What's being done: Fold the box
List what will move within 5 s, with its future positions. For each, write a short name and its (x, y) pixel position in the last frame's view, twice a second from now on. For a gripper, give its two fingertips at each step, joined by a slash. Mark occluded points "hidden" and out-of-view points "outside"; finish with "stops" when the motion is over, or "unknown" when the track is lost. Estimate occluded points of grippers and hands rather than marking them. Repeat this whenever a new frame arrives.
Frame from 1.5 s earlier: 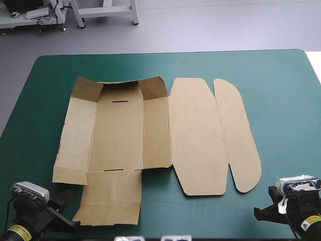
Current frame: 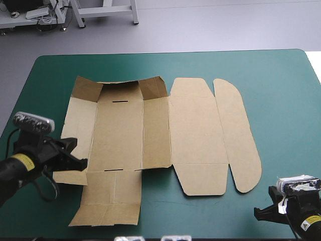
brown cardboard box: (153, 141) (153, 141) (153, 141) (153, 141) (153, 141) (153, 141) (153, 141) (156, 141) (146, 139) (156, 148) (166, 157)
left gripper: (75, 139)/(76, 142) (63, 131)/(64, 134) (50, 124)/(51, 127) (42, 121)/(42, 125) (47, 134)/(46, 138) (59, 142)/(50, 149) (84, 145)/(67, 154) (86, 148)/(83, 149) (75, 129)/(72, 131) (104, 122)/(102, 122) (132, 114)/(132, 112)

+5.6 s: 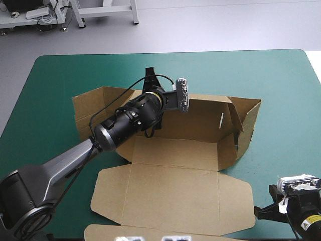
brown cardboard box: (173, 162) (175, 164) (173, 169) (173, 170) (173, 170) (172, 170) (170, 171) stops
left gripper: (158, 106)/(158, 103) (160, 110)/(159, 107) (150, 115)/(150, 112) stops
right gripper: (269, 188)/(271, 185) (270, 186)/(272, 183) (271, 179)/(273, 176) (269, 129)/(270, 126) (253, 98)/(255, 95) (241, 112)/(242, 109) (238, 129)/(240, 126) (233, 140)/(235, 136) (226, 146)/(232, 140) (221, 151)/(232, 144) (216, 150)/(229, 143)

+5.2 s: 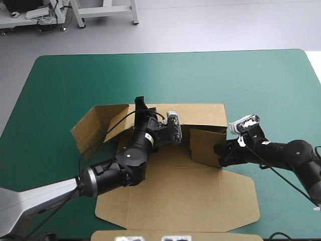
brown cardboard box: (168, 170) (170, 169) (172, 169) (174, 169) (175, 170) (175, 170) (175, 169) (175, 166) (174, 161) (173, 156) (171, 152)
left gripper: (151, 116)/(151, 113) (153, 117)/(153, 112) (154, 118)/(154, 111) (160, 125)/(162, 113) (170, 137)/(175, 118) (178, 120)/(172, 113) (108, 65)/(105, 63) (48, 70)/(46, 68) (38, 100)/(37, 98) (49, 115)/(49, 112) (51, 115)/(50, 112)
right gripper: (214, 148)/(227, 142) (217, 143)/(227, 139) (220, 138)/(226, 136) (222, 136)/(226, 134) (222, 136)/(226, 134) (222, 136)/(226, 134) (223, 135)/(227, 133) (225, 132)/(229, 130) (224, 123)/(228, 121) (214, 110)/(218, 109) (215, 101)/(222, 100)

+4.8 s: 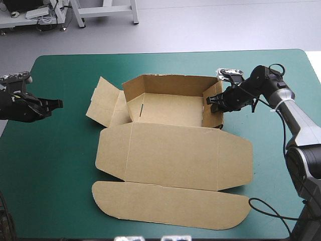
brown cardboard box: (171, 152) (171, 152) (171, 152) (171, 152) (176, 157) (183, 158) (180, 142) (177, 126) (174, 112) (173, 115) (173, 118)
left gripper: (50, 115)/(50, 112) (51, 115)/(51, 112) (51, 115)/(51, 112) (52, 115)/(51, 112) (54, 114)/(53, 111) (54, 112)/(53, 109) (64, 98)/(64, 95) (74, 84)/(74, 81) (85, 72)/(84, 68) (96, 75)/(95, 71) (107, 78)/(107, 74)
right gripper: (211, 110)/(218, 109) (221, 85)/(230, 86) (220, 92)/(229, 93) (212, 106)/(221, 107) (209, 106)/(213, 106) (214, 102)/(219, 102) (225, 88)/(229, 88) (235, 73)/(239, 73) (243, 60)/(248, 60) (232, 61)/(237, 61) (221, 61)/(226, 61)

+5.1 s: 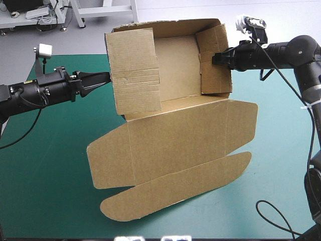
brown cardboard box: (173, 119) (168, 122) (164, 125) (154, 132) (145, 136) (145, 138) (149, 144) (155, 155) (161, 166) (165, 171) (165, 171)
left gripper: (110, 79)/(110, 75) (111, 85)/(111, 80) (112, 90)/(112, 86) (100, 101)/(104, 95) (87, 107)/(96, 102) (85, 105)/(92, 103) (93, 108)/(98, 107) (105, 114)/(110, 113) (118, 120)/(122, 120) (124, 124)/(130, 124) (124, 125)/(132, 125)
right gripper: (218, 61)/(222, 61) (212, 63)/(216, 63) (206, 64)/(210, 64) (190, 73)/(195, 73) (180, 80)/(184, 80) (182, 85)/(186, 85) (186, 94)/(190, 94) (193, 106)/(197, 106) (200, 119)/(204, 119) (202, 125)/(208, 124) (200, 122)/(208, 122)

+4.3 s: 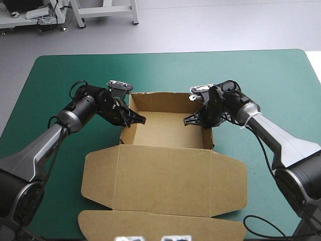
brown cardboard box: (165, 172) (165, 171) (165, 171) (165, 170) (165, 170) (166, 169) (166, 169) (166, 169) (166, 169) (166, 169) (218, 153)
left gripper: (124, 124)/(129, 124) (124, 125)/(131, 125) (124, 125)/(133, 125) (124, 125)/(135, 126) (118, 107)/(130, 107) (109, 93)/(118, 91) (94, 82)/(99, 79) (79, 93)/(82, 89) (76, 143)/(78, 140) (75, 150)/(77, 147) (73, 150)/(75, 147)
right gripper: (204, 126)/(208, 126) (201, 123)/(208, 123) (198, 121)/(208, 121) (195, 119)/(208, 118) (196, 103)/(208, 102) (200, 92)/(211, 90) (207, 86)/(218, 86) (211, 92)/(222, 91) (200, 108)/(213, 106) (201, 122)/(207, 120) (246, 104)/(251, 103)

